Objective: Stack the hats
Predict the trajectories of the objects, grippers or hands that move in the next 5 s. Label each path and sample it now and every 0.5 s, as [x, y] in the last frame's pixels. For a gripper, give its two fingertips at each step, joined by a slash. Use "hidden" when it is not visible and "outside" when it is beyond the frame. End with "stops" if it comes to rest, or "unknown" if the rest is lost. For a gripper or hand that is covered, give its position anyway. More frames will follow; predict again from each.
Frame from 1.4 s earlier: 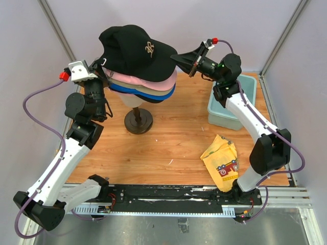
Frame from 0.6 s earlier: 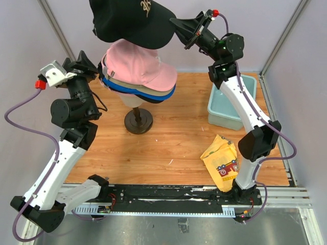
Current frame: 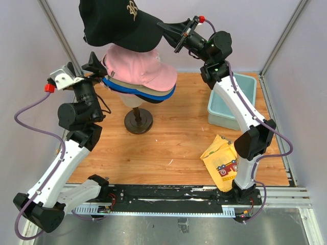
black cap with gold logo: [119, 24] [125, 31] [131, 38] [136, 44] [137, 49] [137, 53] [137, 54] [137, 54] [136, 54] [135, 54] [134, 52]
robot's left gripper: [71, 61]/[92, 51] [69, 63]/[89, 53] [62, 48]/[83, 35] [68, 35]/[90, 22] [67, 26]/[90, 12] [72, 37]/[91, 23] [72, 45]/[86, 30] [88, 53]/[97, 41] [95, 55]/[101, 44] [94, 52]/[99, 43] [96, 56]/[101, 48]
robot's right gripper: [157, 25]/[157, 26] [154, 40]/[154, 41] [171, 39]/[171, 40] [170, 50]/[170, 51] [172, 57]/[172, 57] [172, 63]/[172, 63] [172, 63]/[172, 64] [171, 63]/[171, 64] [170, 64]/[170, 64] [169, 63]/[169, 63] [167, 61]/[167, 61]

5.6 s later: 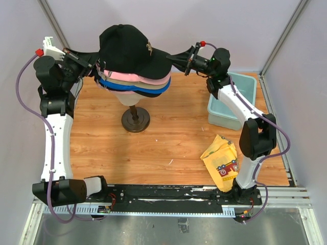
robot's left gripper: [98, 53]/[98, 53] [94, 57]/[94, 57] [95, 58]/[95, 58] [98, 54]/[98, 54] [97, 53]/[97, 53] [95, 54]/[96, 54] [94, 57]/[97, 52] [89, 54]/[93, 47] [80, 56]/[85, 47] [57, 88]/[68, 75] [60, 105]/[73, 89]
robot's right gripper: [166, 59]/[166, 60] [165, 62]/[165, 62] [165, 64]/[164, 64] [165, 71]/[165, 71] [164, 72]/[164, 72] [165, 68]/[164, 69] [168, 68]/[167, 72] [172, 67]/[172, 72] [179, 66]/[179, 72] [204, 72]/[218, 81] [223, 94]/[242, 101]

